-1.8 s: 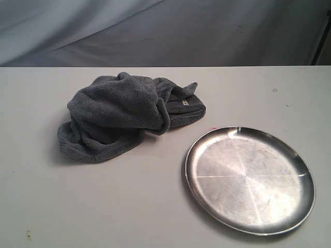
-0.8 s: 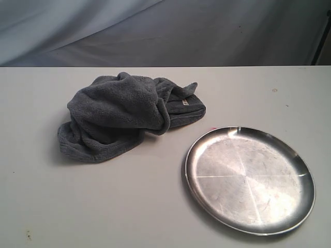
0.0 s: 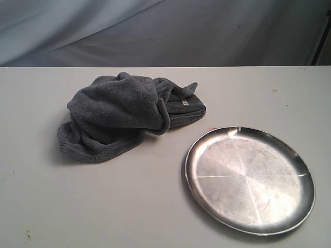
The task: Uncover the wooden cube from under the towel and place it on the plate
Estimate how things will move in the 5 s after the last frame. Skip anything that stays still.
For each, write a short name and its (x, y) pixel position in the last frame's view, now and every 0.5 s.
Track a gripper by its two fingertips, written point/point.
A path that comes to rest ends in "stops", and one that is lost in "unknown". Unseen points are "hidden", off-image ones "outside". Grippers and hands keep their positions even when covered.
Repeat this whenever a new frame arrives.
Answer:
robot's right gripper: outside outside outside outside outside outside (258, 124)/(258, 124) (185, 135)/(185, 135) (170, 137)/(170, 137) (173, 98)/(173, 98) (178, 67)/(178, 67)

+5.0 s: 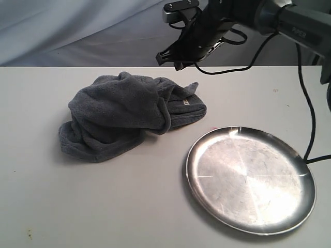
robot's right gripper: (178, 67)/(178, 67) (161, 64)/(161, 64) (136, 67)/(136, 67) (101, 90)/(101, 90) (117, 122)/(117, 122) (179, 122)/(179, 122) (191, 89)/(191, 89) (151, 70)/(151, 70) (118, 70)/(118, 70) (76, 111)/(76, 111) (88, 146)/(88, 146)

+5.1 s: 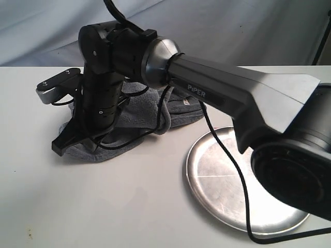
robot's right gripper: (89, 148)/(89, 148) (90, 148)/(90, 148) (109, 160)/(109, 160) (172, 126)/(172, 126) (167, 82)/(167, 82) (129, 78)/(129, 78) (95, 109)/(95, 109) (136, 94)/(136, 94) (115, 72)/(142, 62) (111, 94)/(139, 81) (122, 95)/(125, 93)

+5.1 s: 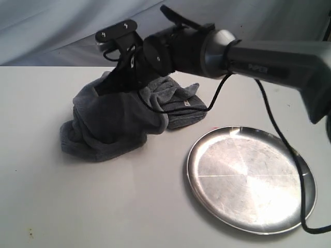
grey towel: (129, 114) (128, 84) (175, 68) (193, 74) (202, 84) (209, 93) stops
robot's right gripper: (120, 85)/(121, 84) (122, 4)/(123, 3) outside (218, 14)/(219, 13) (191, 77)/(198, 74) (125, 61)/(149, 57) (90, 82)/(132, 78) (90, 95)/(131, 91) (91, 100)/(132, 96) (97, 102)/(138, 96) (103, 103)/(144, 101)

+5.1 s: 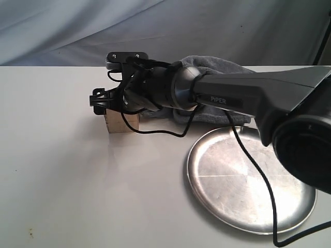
wooden cube: (121, 112) (121, 112) (121, 112) (129, 113) (139, 111) (165, 116) (226, 138) (245, 156) (256, 174) (254, 174) (250, 170)
robot's right gripper: (102, 106)/(143, 103) (99, 114)/(139, 110) (101, 114)/(135, 111) (105, 113)/(139, 101) (117, 121)/(149, 103) (151, 108)/(184, 92) (209, 128)/(246, 115) (217, 146)/(255, 133) (232, 164)/(271, 153) (228, 164)/(266, 155) (227, 161)/(264, 151)

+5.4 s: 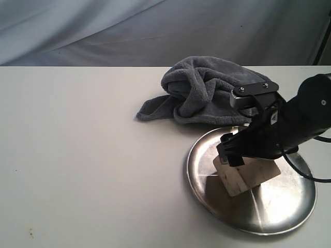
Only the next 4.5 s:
robot's right gripper: (224, 159)/(260, 150) (219, 154)/(260, 143) (218, 89)/(264, 77) (251, 58)/(262, 55) outside outside stops

